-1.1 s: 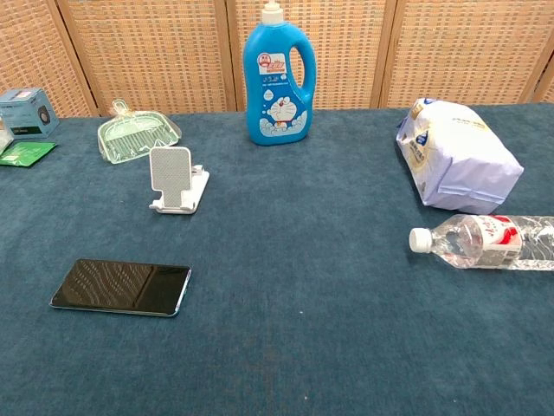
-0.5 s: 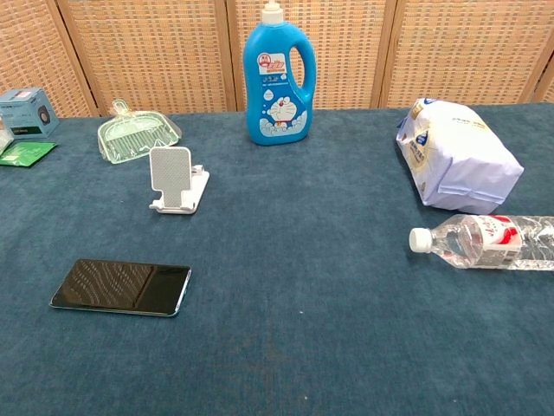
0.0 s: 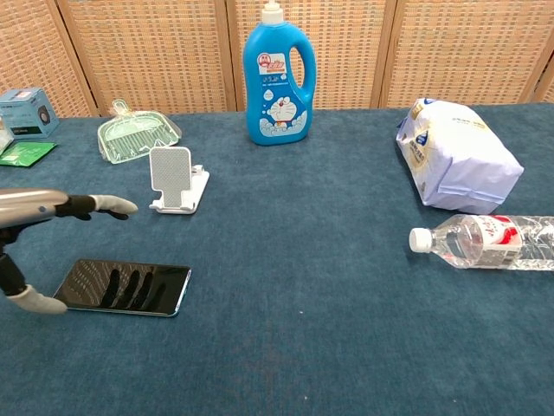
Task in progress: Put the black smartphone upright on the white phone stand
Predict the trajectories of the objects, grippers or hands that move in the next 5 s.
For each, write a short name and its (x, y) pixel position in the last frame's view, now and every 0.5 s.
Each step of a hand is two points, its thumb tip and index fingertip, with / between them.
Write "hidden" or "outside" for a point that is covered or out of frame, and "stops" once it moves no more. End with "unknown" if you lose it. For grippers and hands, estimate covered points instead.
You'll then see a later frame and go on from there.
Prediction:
black smartphone: (123, 287) (123, 287) (123, 287) (123, 287) (122, 286) (121, 266) (126, 185) (127, 116) (163, 127) (169, 141) (165, 144)
five-fingered robot hand: (65, 309)/(136, 209) (110, 314)/(165, 236) (112, 314)/(159, 242) (108, 315)/(149, 246) (111, 315)/(138, 259) (112, 295)/(136, 239) (108, 212)/(142, 159) (102, 134)/(149, 94) (131, 126)/(191, 114) (140, 138)/(201, 137) (137, 138)/(196, 144)

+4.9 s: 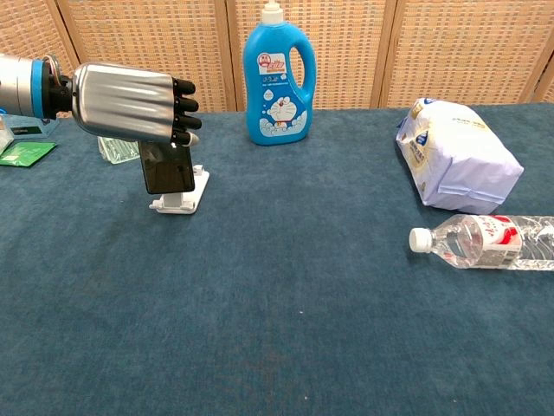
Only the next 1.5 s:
black smartphone: (165, 141) (164, 153) (167, 154) (173, 153)
five-fingered robot hand: (137, 136)/(197, 141) (136, 147)/(196, 153) (134, 149)/(217, 158) (132, 131)/(225, 143)

